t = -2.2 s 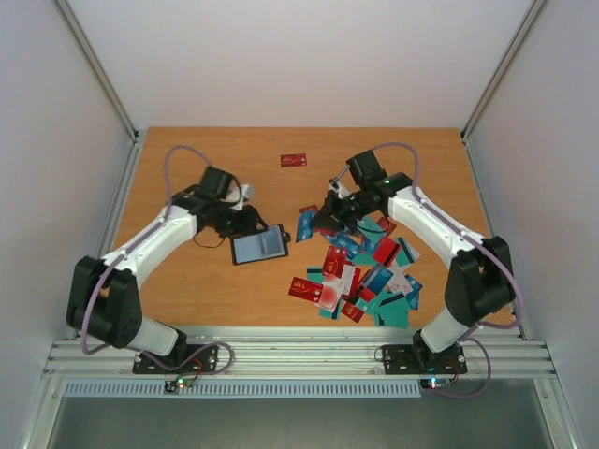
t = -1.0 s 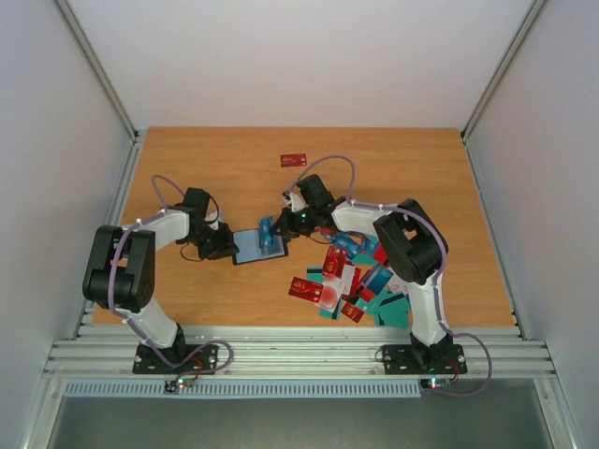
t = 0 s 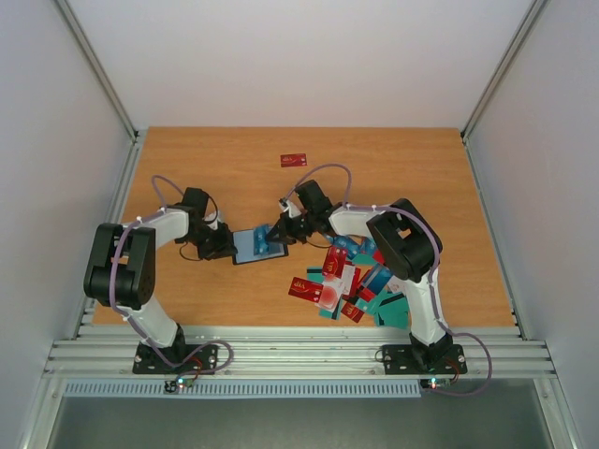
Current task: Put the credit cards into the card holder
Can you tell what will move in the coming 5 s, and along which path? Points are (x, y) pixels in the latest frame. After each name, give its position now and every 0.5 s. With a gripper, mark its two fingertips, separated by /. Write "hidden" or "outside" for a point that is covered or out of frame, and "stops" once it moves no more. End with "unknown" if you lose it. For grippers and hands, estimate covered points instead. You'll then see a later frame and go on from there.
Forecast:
blue credit card: (262, 239) (262, 242) (257, 244) (253, 246) (253, 246) (253, 246) (251, 246) (248, 247) stops
robot's left gripper: (234, 253)/(237, 251) (234, 253)/(237, 251) (234, 253)/(237, 251) (233, 252)/(237, 249) (227, 246)/(232, 244) (225, 252)/(228, 251) (228, 252)/(231, 251) (229, 252)/(232, 251) (226, 252)/(232, 250) (232, 241)/(239, 238) (238, 243)/(245, 239)
robot's right gripper: (266, 239)/(267, 240) (265, 244)/(265, 244) (258, 244)/(258, 244) (255, 247)/(258, 249) (255, 248)/(261, 251) (255, 249)/(262, 251) (254, 251)/(258, 252) (251, 252)/(255, 253) (251, 253)/(258, 254) (253, 252)/(259, 252) (256, 245)/(259, 246)

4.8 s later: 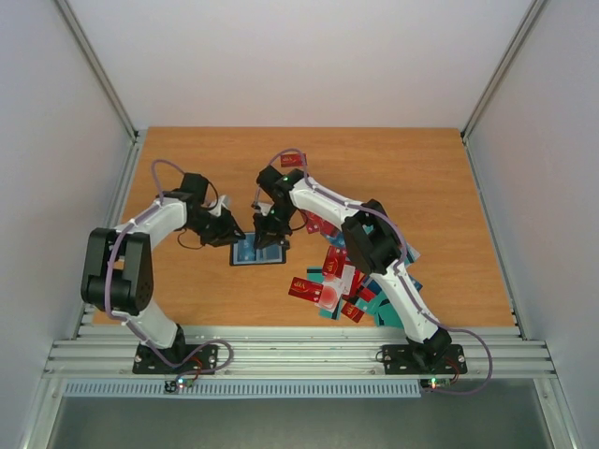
robot's left gripper: (237, 240)/(244, 237) (238, 248)/(246, 244) (235, 250)/(243, 246) (238, 252)/(246, 248) (243, 248)/(249, 246) (246, 247)/(250, 246) (241, 250)/(248, 247) (228, 246)/(246, 242) (224, 250)/(244, 245) (230, 251)/(246, 246) (232, 249)/(247, 244)
robot's right gripper: (256, 247)/(260, 247) (254, 245)/(256, 245) (256, 250)/(257, 250) (256, 251)/(257, 251) (256, 251)/(257, 251) (256, 251)/(257, 251) (256, 250)/(257, 251) (255, 238)/(262, 239) (274, 242)/(282, 242) (279, 248)/(284, 248) (280, 249)/(283, 249)

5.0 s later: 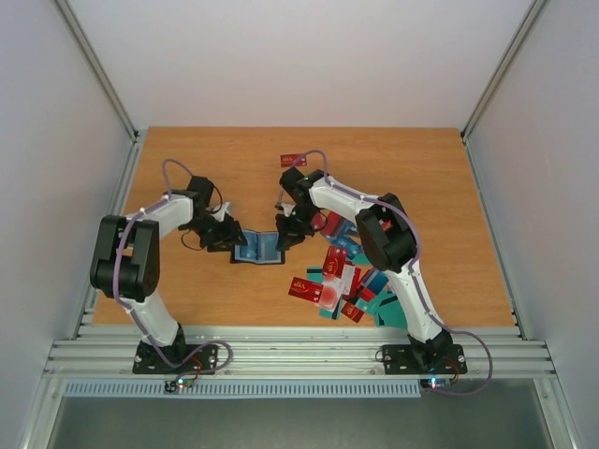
black card holder: (257, 247) (260, 245) (264, 244) (267, 245) (260, 248) (257, 248) (256, 248) (258, 248) (264, 248) (270, 248) (270, 250)
robot's left gripper: (232, 248)/(247, 243) (239, 239)/(253, 234) (249, 235)/(263, 231) (263, 234)/(276, 228) (268, 233)/(279, 227) (222, 236)/(239, 228) (230, 236)/(246, 228) (234, 237)/(247, 229) (254, 237)/(266, 230) (272, 241)/(276, 238) (271, 245)/(271, 245)

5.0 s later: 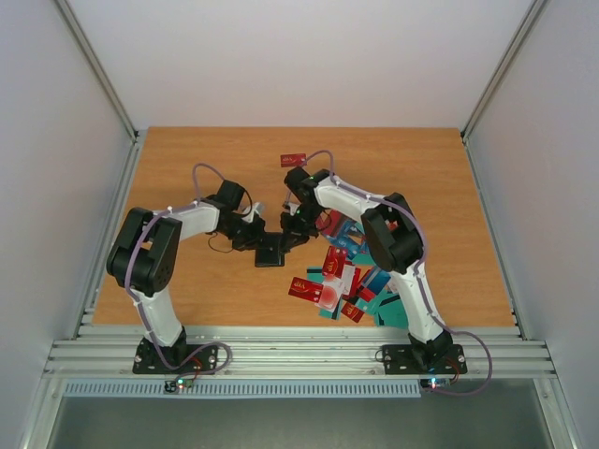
robot's left gripper: (271, 245)/(271, 245) (271, 245)/(271, 245) (273, 246)/(273, 246) (273, 247)/(273, 247) (273, 247)/(273, 247) (260, 238)/(268, 236) (251, 252)/(262, 251) (254, 256)/(265, 255) stops
robot's right gripper: (283, 246)/(288, 247) (285, 239)/(288, 239) (288, 253)/(291, 253) (281, 264)/(285, 263) (282, 273)/(287, 272) (278, 262)/(283, 262) (285, 262)/(291, 263) (280, 258)/(286, 260) (294, 249)/(300, 251) (291, 255)/(299, 259) (287, 260)/(295, 262)

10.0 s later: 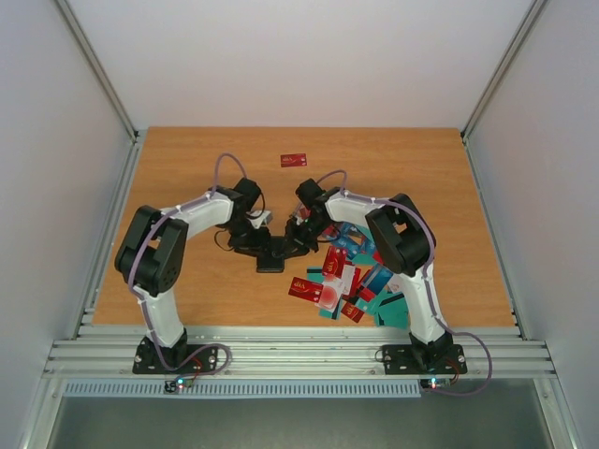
robot's left gripper: (257, 255)/(270, 256) (258, 254)/(275, 253) (257, 255)/(273, 255) (247, 244)/(268, 246) (252, 246)/(270, 249) (254, 246)/(267, 249) (254, 245)/(269, 249) (259, 245)/(275, 250) (258, 247)/(275, 250) (255, 244)/(274, 248) (242, 225)/(263, 228)
robot's right gripper: (280, 255)/(285, 258) (278, 252)/(282, 255) (277, 252)/(282, 255) (277, 252)/(281, 255) (276, 252)/(281, 255) (276, 251)/(280, 253) (276, 250)/(281, 253) (281, 250)/(288, 254) (282, 251)/(288, 254) (287, 248)/(294, 250) (286, 229)/(305, 231)

